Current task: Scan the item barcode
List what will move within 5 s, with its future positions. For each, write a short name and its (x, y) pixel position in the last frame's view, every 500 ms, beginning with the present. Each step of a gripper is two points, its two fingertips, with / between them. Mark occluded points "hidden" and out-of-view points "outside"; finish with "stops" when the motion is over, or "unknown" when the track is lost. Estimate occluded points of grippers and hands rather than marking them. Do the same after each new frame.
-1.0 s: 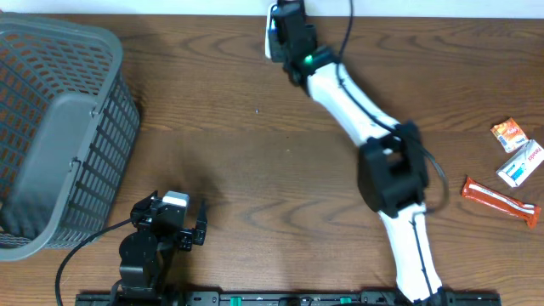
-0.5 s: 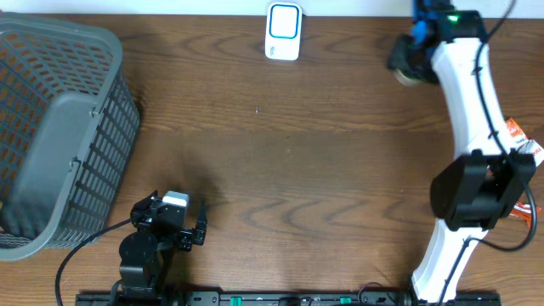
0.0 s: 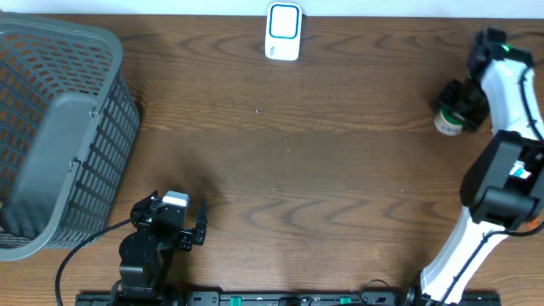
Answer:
white jar with green lid: (451, 119) (478, 139) (493, 151) stops
robot's right gripper: (441, 114)/(462, 129) (478, 140)/(502, 171) (527, 49)/outside outside (521, 82)/outside (520, 304)/outside outside (514, 230)/outside (459, 164)/(498, 166) (428, 161)/(460, 176) (416, 166)/(453, 179)

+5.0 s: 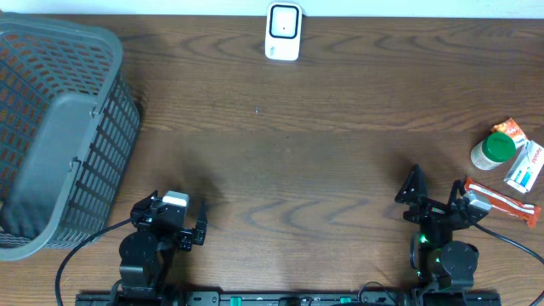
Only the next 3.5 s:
robot's left gripper: (157, 192)/(200, 202) (157, 192)/(200, 202) (152, 179)/(197, 188) (148, 172)/(194, 176) stops

